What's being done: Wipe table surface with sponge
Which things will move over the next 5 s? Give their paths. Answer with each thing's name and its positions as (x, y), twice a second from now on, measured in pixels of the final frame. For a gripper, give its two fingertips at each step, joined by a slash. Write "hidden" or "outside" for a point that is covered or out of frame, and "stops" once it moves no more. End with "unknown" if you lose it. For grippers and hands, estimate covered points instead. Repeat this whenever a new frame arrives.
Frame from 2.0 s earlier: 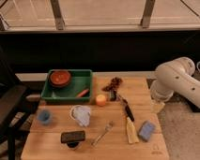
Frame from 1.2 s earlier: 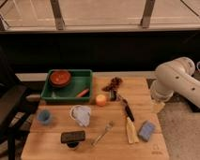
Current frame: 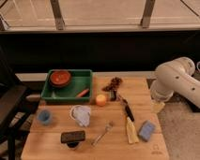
robot's right gripper: (154, 113)/(149, 95) (154, 113)/(149, 95) (152, 112)/(150, 94) (153, 114)/(157, 100) (154, 120)/(159, 106) (155, 124)/(158, 110) (154, 126)/(156, 111) (152, 130)/(154, 116) (151, 133)/(152, 120) (150, 131)/(151, 126) (152, 129)/(152, 128)

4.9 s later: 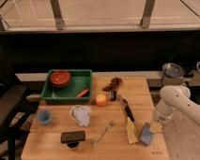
blue sponge: (147, 134) (151, 134) (150, 128) (145, 131) (153, 135) (150, 132) (146, 131) (151, 135) (151, 129) (151, 134) (150, 134)
robot's right gripper: (151, 129)/(151, 128) (155, 130)/(155, 129) (156, 123)/(156, 122) (149, 122)/(149, 121) (155, 131)/(155, 130) (157, 122)/(157, 121) (148, 123)/(148, 122) (155, 130)/(155, 129) (154, 121)/(154, 120) (149, 123)/(148, 122) (155, 130)/(155, 129)

